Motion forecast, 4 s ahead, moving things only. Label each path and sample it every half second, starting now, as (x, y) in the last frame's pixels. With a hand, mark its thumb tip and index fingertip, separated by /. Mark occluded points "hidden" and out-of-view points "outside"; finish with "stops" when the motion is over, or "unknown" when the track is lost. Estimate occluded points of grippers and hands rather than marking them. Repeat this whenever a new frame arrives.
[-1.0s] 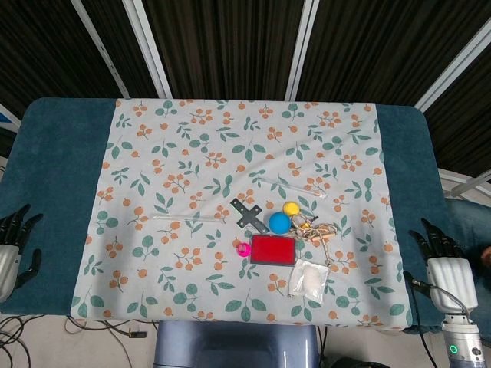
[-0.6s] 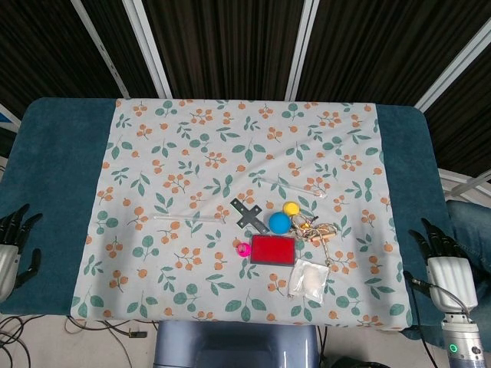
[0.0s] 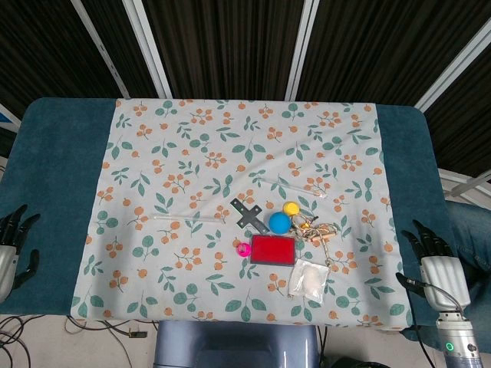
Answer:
blue ball: (279, 223) (279, 223) (279, 223) (279, 223) (280, 222) (280, 222) (290, 212) (299, 203) (309, 193)
right robot hand: (397, 274)/(403, 232) (353, 253)/(346, 211) (296, 239)/(288, 205) (279, 238)/(272, 207) (274, 232)/(273, 206) (274, 233)/(272, 209) (287, 224)/(285, 199) (301, 215)/(298, 188) (315, 205)/(311, 177)

